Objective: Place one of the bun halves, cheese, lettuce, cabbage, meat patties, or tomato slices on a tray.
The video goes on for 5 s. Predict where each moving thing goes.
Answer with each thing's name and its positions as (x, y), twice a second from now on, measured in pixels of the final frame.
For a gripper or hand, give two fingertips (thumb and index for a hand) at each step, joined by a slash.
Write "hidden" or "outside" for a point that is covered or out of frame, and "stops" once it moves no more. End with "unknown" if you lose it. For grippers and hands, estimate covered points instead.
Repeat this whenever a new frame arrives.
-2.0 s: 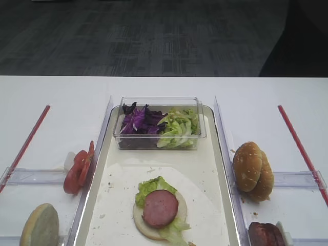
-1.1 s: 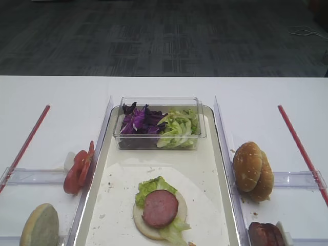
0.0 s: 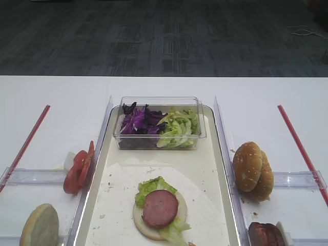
robot's left gripper: outside outside outside outside/(25, 58) (20, 72)/(45, 71) (38, 74)/(62, 72) (97, 93)/(120, 94) (126, 110)/(147, 111) (135, 116)/(155, 117) (138, 124)/(155, 125) (143, 124)/(149, 125)

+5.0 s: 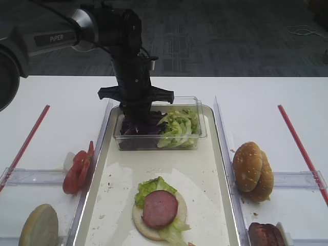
purple cabbage strips: (139, 121) (141, 118) (144, 113) (148, 109) (151, 109) (156, 121) (163, 171) (145, 213) (153, 212) stops
robot's left gripper: (143, 124)/(150, 125) (147, 120)/(151, 120) (147, 115)/(150, 116) (148, 111)/(152, 112) (149, 100)/(153, 100) (155, 121)/(159, 121) (168, 172)/(173, 174) (150, 207)/(154, 209) (157, 204)/(161, 206) (158, 204)/(162, 207) (160, 202)/(164, 205)

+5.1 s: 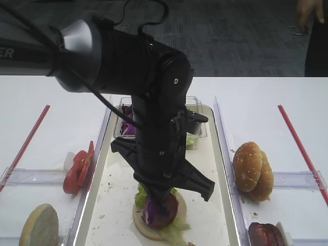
human hand: (322, 22)/(304, 32) (279, 24)/(272, 33) (235, 27)/(239, 34) (181, 28)/(185, 35) outside (0, 44)/(2, 49) outside outside outside outside outside
robot's left gripper: (160, 202)/(164, 205) (158, 201)/(166, 205) (149, 197)/(176, 210) (145, 199)/(173, 213) (166, 166)/(195, 178) (166, 157)/(195, 168) (131, 121)/(157, 126) (78, 97)/(103, 98) (27, 96)/(53, 96) (24, 104)/(50, 104) outside/(4, 127)

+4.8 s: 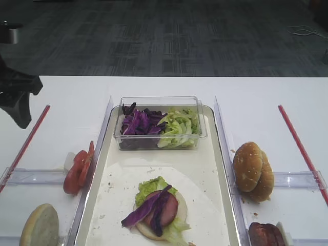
robot's left gripper: outside/(25, 122) outside outside outside stops

